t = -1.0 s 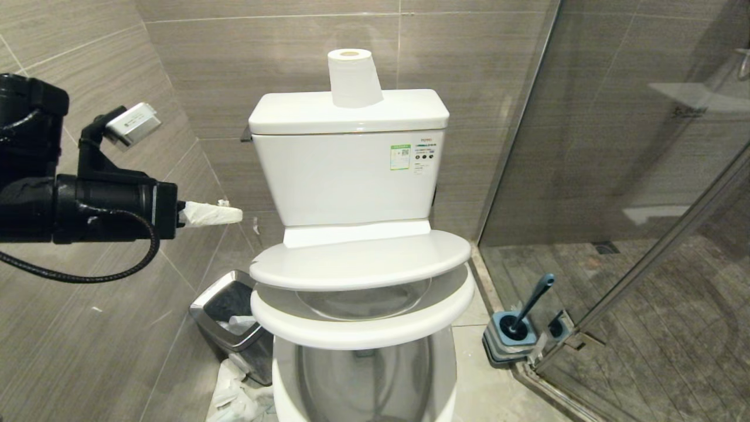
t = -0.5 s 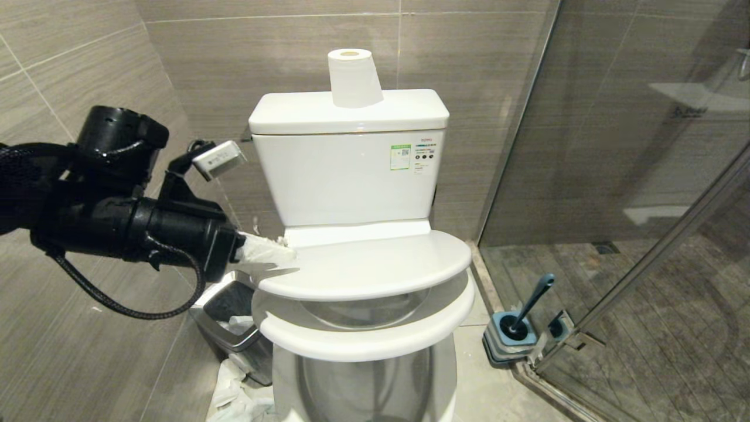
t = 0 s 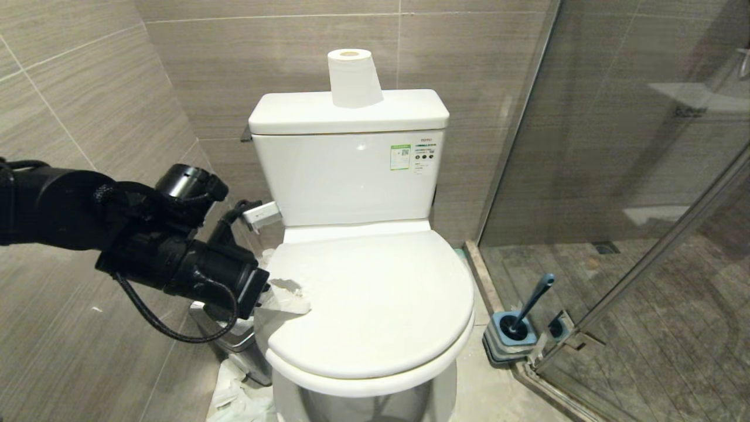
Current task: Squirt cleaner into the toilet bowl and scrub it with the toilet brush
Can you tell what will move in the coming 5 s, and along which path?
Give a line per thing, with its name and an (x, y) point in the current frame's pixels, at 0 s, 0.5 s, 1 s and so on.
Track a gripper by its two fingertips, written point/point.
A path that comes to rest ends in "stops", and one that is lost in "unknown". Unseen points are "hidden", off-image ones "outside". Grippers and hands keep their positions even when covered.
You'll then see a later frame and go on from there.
white toilet lid: (368, 302) (367, 315) (367, 327) (367, 333) stops
white toilet seat ring: (364, 319) (366, 329) (367, 339) hidden hidden hidden hidden hidden hidden hidden hidden
robot's left gripper: (304, 306)/(305, 307) (288, 318)/(289, 318) (291, 299)/(292, 300) (286, 295)/(287, 296) (288, 294)/(289, 295) (288, 287)/(288, 288) (288, 291)/(288, 292) (284, 293)/(285, 294) (264, 248)/(265, 248) (179, 241)/(180, 241) (154, 186)/(155, 186)

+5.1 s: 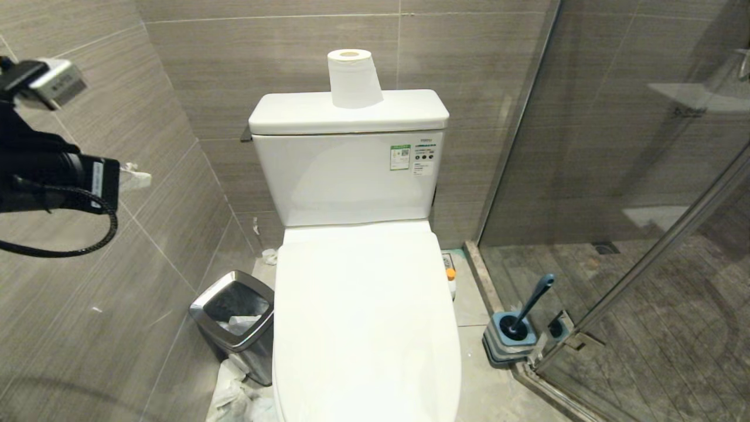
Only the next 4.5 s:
robot's left gripper: (144, 176)/(145, 177) outside outside outside outside outside stops

